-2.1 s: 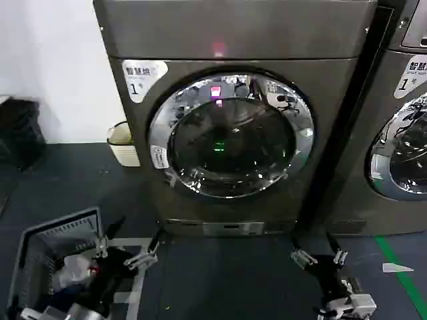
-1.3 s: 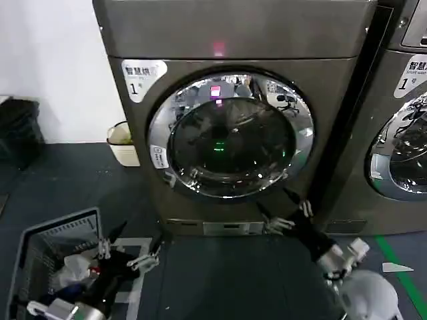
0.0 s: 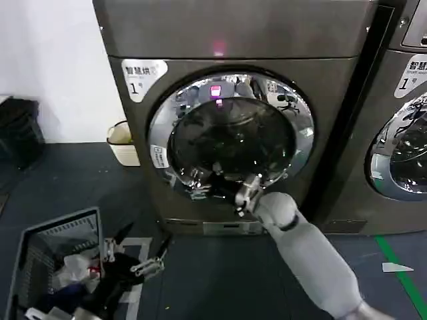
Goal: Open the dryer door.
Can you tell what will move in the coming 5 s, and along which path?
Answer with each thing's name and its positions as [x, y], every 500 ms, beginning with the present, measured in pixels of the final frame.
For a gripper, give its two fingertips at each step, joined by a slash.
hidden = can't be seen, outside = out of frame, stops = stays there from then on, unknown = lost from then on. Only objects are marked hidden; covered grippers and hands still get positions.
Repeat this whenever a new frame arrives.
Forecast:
round glass dryer door with chrome rim: [231, 135] [231, 135] [231, 135] [229, 138] [225, 147] [226, 157] [230, 165] [236, 174] [244, 181] [245, 183] [249, 187]
left gripper: [133, 223]/[170, 237] [134, 225]/[171, 239] [134, 223]/[170, 237] [132, 229]/[168, 241] [129, 221]/[163, 234] [110, 207]/[139, 225] [111, 197]/[134, 213] [113, 182]/[134, 199] [136, 173]/[153, 196] [164, 185]/[179, 211] [186, 192]/[198, 221]
right gripper: [180, 187]/[202, 161] [159, 181]/[181, 156] [153, 181]/[175, 159] [145, 191]/[169, 163] [141, 210]/[167, 175] [157, 241]/[171, 199] [166, 259]/[181, 210] [184, 283]/[195, 225] [211, 301]/[213, 242] [230, 284]/[229, 236] [276, 256]/[274, 218]

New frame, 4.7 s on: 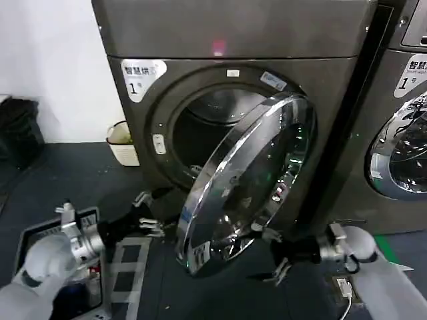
round glass dryer door with chrome rim: [245, 183] [252, 189] [273, 199] [303, 208] [342, 211] [371, 209] [386, 201] [393, 189] [394, 177] stops
left gripper: [173, 188]/[187, 215] [194, 195]/[205, 225] [223, 202]/[236, 233] [255, 208]/[269, 242] [294, 215]/[310, 252] [333, 211]/[354, 249] [360, 200]/[386, 238] [359, 189]/[379, 224] [346, 177]/[367, 209] [360, 172]/[387, 206] [348, 172]/[376, 208]
right gripper: [246, 277]/[242, 234] [296, 242]/[296, 207] [366, 226]/[361, 195] outside outside outside outside outside outside outside outside

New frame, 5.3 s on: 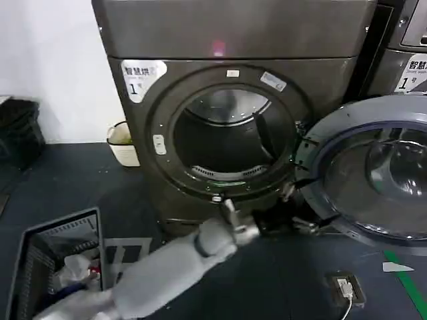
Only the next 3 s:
left gripper: [318, 179]/[341, 215] [245, 199]/[254, 236] [181, 220]/[187, 253] [116, 240]/[120, 270] [79, 252]/[76, 300] [59, 255]/[55, 306] [55, 252]/[53, 300]

